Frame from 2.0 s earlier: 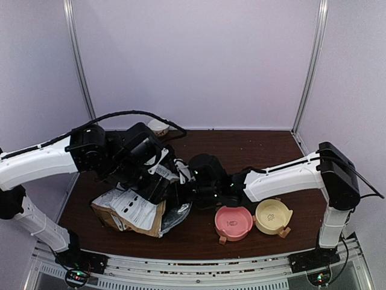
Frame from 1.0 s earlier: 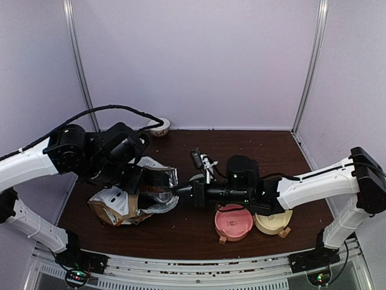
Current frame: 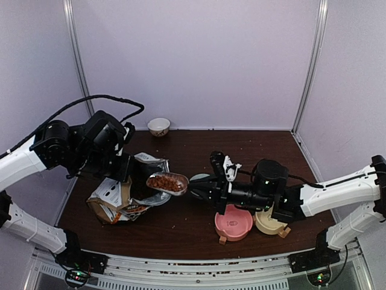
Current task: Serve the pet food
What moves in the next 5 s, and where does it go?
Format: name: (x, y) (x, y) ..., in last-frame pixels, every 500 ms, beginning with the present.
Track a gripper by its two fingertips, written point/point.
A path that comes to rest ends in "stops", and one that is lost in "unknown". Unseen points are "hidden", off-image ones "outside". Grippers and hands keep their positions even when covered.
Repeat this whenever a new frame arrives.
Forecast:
pet food bag: (129, 191) (130, 190) (132, 189) (133, 188) (133, 188) (134, 189) (136, 190) (142, 196) (150, 208) (152, 212) (152, 212)
metal scoop: (176, 184) (187, 161) (233, 185) (246, 199) (254, 209) (257, 212) (257, 214) (234, 200) (197, 214) hidden hidden
robot's left gripper: (132, 169)/(133, 169) (132, 166)/(133, 166) (134, 164)/(134, 164) (136, 163)/(137, 163) (136, 163)/(137, 163) (138, 164)/(138, 164) (144, 168)/(145, 169) (155, 183)/(156, 183) (170, 201)/(170, 201) (144, 172)/(159, 177) (121, 196)/(128, 196)
robot's right gripper: (189, 185)/(190, 184) (206, 164)/(206, 163) (251, 188)/(252, 188) (260, 203)/(261, 202) (265, 209)/(266, 208) (265, 209)/(266, 209) (265, 211)/(266, 211) (245, 195)/(245, 194) (200, 218)/(200, 217) (191, 226)/(191, 225) (183, 226)/(184, 225)

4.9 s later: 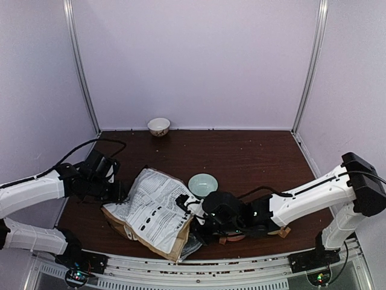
pet food bag: (153, 213) (146, 208) (139, 198) (137, 196) (135, 193) (131, 189) (128, 187) stops
metal scoop: hidden hidden hidden hidden (165, 184) (174, 178) (193, 171) (220, 178) (247, 195) (254, 206) (259, 209)
robot's left gripper: (120, 196)/(128, 196) (122, 192)/(127, 192) (122, 173)/(139, 177) (146, 172)/(166, 182) (156, 175)/(157, 176) (140, 162)/(140, 163) (133, 156)/(134, 156) stops
robot's right gripper: (186, 226)/(186, 226) (167, 218)/(168, 217) (157, 190)/(157, 190) (158, 186)/(158, 186) (165, 187)/(165, 186) (184, 180)/(185, 179) (204, 167)/(204, 166) (240, 179)/(240, 178) (259, 196)/(260, 196) (266, 204)/(267, 203) (269, 206)/(270, 205)

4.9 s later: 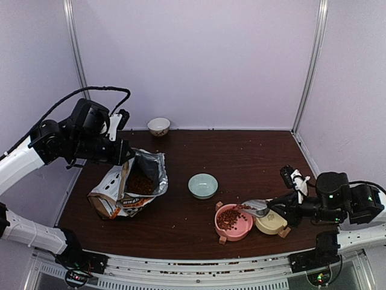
pet food bag: (128, 185) (129, 186) (129, 186) (129, 186) (128, 186) (128, 185) (129, 186) (130, 188) (138, 195) (148, 207) (151, 209)
metal scoop: (259, 208) (259, 216) (252, 219) (243, 213) (234, 204) (226, 194) (227, 191) (232, 191) (228, 187) (197, 202) (188, 220)
pink and yellow double pet bowl: (253, 221) (253, 221) (253, 221) (250, 218) (244, 214) (236, 207) (233, 203) stops
pale teal bowl: (203, 186) (203, 186) (203, 186) (202, 185) (200, 184) (195, 179) (192, 176) stops
robot's left gripper: (132, 154)/(133, 154) (134, 156)/(134, 156) (134, 156)/(134, 156) (133, 155)/(134, 155) (130, 154)/(131, 154) (129, 154)/(130, 154) (128, 154)/(129, 155) (136, 159)/(136, 159) (156, 179)/(157, 179) (169, 177)/(177, 183) (116, 181)/(131, 179)
robot's right gripper: (268, 205)/(269, 204) (267, 211)/(268, 211) (256, 215)/(257, 214) (243, 209)/(244, 209) (236, 202)/(237, 201) (227, 190)/(228, 190) (227, 190)/(228, 189) (236, 191)/(237, 190) (241, 182)/(242, 181) (200, 209)/(200, 208) (187, 216)/(187, 215)

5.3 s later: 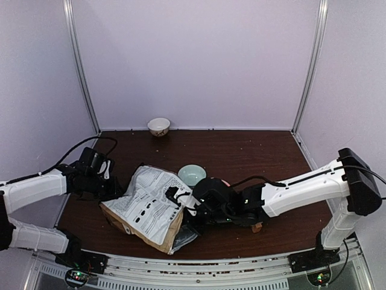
pet food bag: (151, 208) (145, 204) (137, 196) (133, 189) (133, 190) (131, 187) (128, 184) (126, 181) stops
metal scoop: hidden hidden hidden hidden hidden (159, 184) (167, 176) (183, 164) (210, 168) (240, 182) (249, 189)
robot's left gripper: (120, 193)/(124, 193) (125, 191)/(126, 191) (118, 184)/(126, 183) (123, 160)/(140, 163) (139, 168)/(159, 178) (147, 171)/(147, 171) (132, 158)/(133, 158) (125, 152)/(126, 153) (124, 151)/(125, 151) stops
robot's right gripper: (179, 217)/(180, 216) (157, 206)/(157, 205) (149, 194)/(150, 194) (154, 172)/(155, 171) (159, 177)/(159, 176) (161, 177)/(161, 177) (181, 182)/(181, 181) (186, 169)/(187, 168) (227, 176)/(228, 176) (251, 186)/(251, 185) (257, 193)/(258, 192)

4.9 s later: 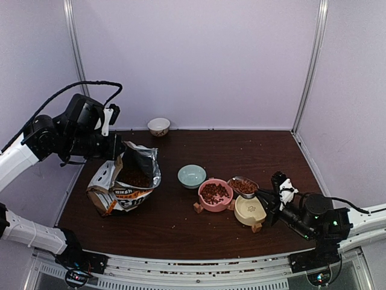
pet food bag: (124, 179) (124, 179) (124, 179) (124, 179) (124, 179) (124, 179) (125, 180) (126, 181) (128, 183) (133, 186) (143, 191)
metal scoop: (249, 188) (254, 194) (259, 198) (261, 201) (262, 202) (263, 202) (265, 203) (267, 205) (268, 203) (248, 187) (193, 176)
robot's left gripper: (123, 148)/(123, 148) (122, 148)/(123, 148) (122, 148)/(122, 148) (122, 148)/(122, 148) (122, 148)/(122, 148) (122, 148)/(123, 148) (124, 150)/(125, 150) (127, 152)/(127, 152) (131, 155)/(131, 155) (142, 164)/(142, 164) (160, 172)/(160, 172)
robot's right gripper: (256, 192)/(257, 192) (262, 197)/(263, 197) (267, 201)/(268, 200) (269, 203)/(270, 203) (270, 204)/(271, 204) (271, 205)/(272, 204) (273, 204)/(273, 204) (275, 204)/(276, 203) (275, 204)/(276, 203) (259, 180)/(260, 180) (207, 169)/(208, 168)

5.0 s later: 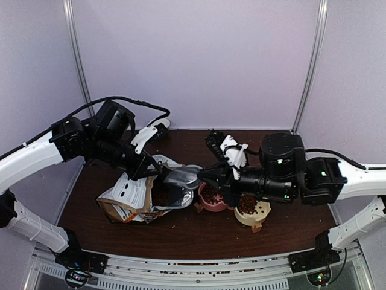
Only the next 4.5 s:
pet food bag: (144, 191) (145, 192) (142, 191) (142, 193) (143, 195) (138, 192) (132, 187) (126, 182) stops
metal scoop: (189, 176) hidden hidden hidden hidden hidden hidden hidden hidden (148, 170)
robot's left gripper: (161, 172)/(161, 172) (164, 173)/(164, 173) (153, 164)/(155, 166) (113, 158)/(129, 159) (115, 188)/(119, 187) (121, 187)/(122, 187) (117, 183)/(120, 183) (108, 156)/(122, 156) (130, 163)/(148, 169) (139, 163)/(143, 164)
robot's right gripper: (200, 173)/(201, 172) (174, 195)/(175, 194) (154, 184)/(155, 183) (163, 192)/(163, 191) (166, 202)/(167, 201) (140, 192)/(141, 192) (133, 186)/(134, 186) (138, 166)/(138, 165) (146, 169)/(147, 168) (149, 169)/(150, 168)

